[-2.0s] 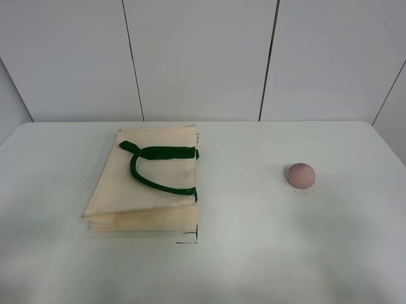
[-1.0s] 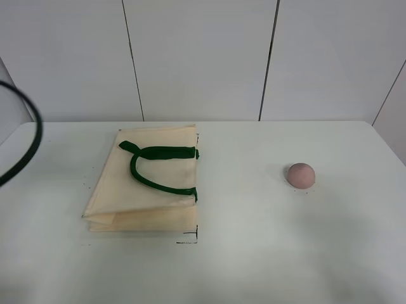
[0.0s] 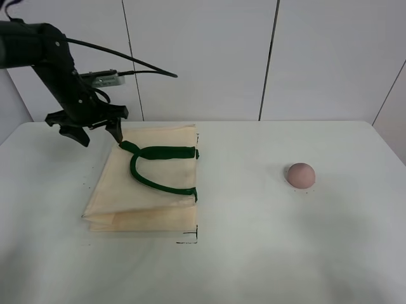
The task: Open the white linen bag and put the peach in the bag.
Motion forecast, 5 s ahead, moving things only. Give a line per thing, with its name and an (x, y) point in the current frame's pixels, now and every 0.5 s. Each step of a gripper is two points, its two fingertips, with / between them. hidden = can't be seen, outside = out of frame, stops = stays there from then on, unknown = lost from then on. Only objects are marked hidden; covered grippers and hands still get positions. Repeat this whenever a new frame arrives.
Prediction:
white linen bag with green handles: (147, 180) (147, 180) (147, 180) (147, 180) (146, 179) (144, 171) (142, 163) (147, 160) stops
pink peach: (301, 175) (301, 175) (301, 175) (301, 175) (301, 175) (301, 175) (301, 175) (301, 175) (301, 175) (300, 174) (260, 143)
left gripper: (86, 146)/(121, 143) (119, 164)/(149, 159) (122, 179)/(153, 177) (137, 176)/(142, 175) (131, 137)/(136, 136) (127, 70)/(131, 69) (125, 49)/(129, 48) (123, 44)/(128, 44) (123, 44)/(128, 44) (123, 44)/(128, 44) (122, 41)/(126, 41)
right gripper: outside outside outside outside outside outside outside (341, 165)/(395, 163) (294, 169)/(333, 166) (294, 172)/(308, 173) (256, 144)/(260, 147)

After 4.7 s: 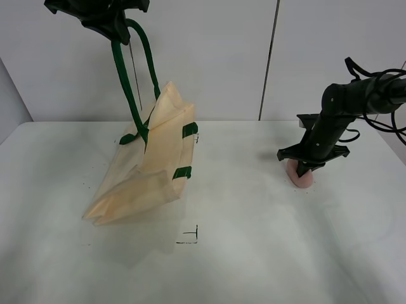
white linen bag with green handles: (147, 160) (149, 158) (151, 157) (151, 157) (152, 157) (156, 158) stops
pink peach: (300, 173) (238, 126) (181, 103) (168, 131) (166, 146) (157, 158) (147, 161) stops
left gripper: (123, 44)/(128, 44) (121, 40)/(125, 39) (119, 36)/(124, 35) stops
right gripper: (296, 174)/(300, 176) (233, 127)/(237, 131) (177, 105)/(180, 109) (164, 131)/(167, 136) (159, 143)/(172, 145) (165, 142)/(199, 138) (222, 129)/(259, 122) (281, 119)/(320, 118) (314, 138)/(361, 138) (355, 184)/(396, 185) outside

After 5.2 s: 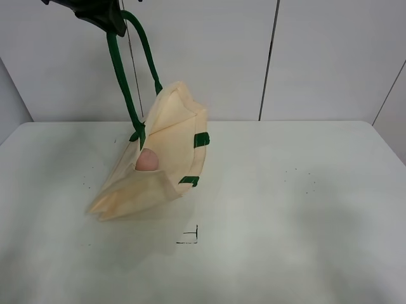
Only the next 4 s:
white linen bag with green handles: (156, 158) (159, 170) (159, 177) stops
left gripper: (119, 36)/(124, 35) (132, 84)/(137, 84) (142, 131)/(154, 130) (124, 137)/(149, 136) (67, 137)/(96, 137) (53, 135)/(84, 135) (10, 202)/(18, 199) outside outside

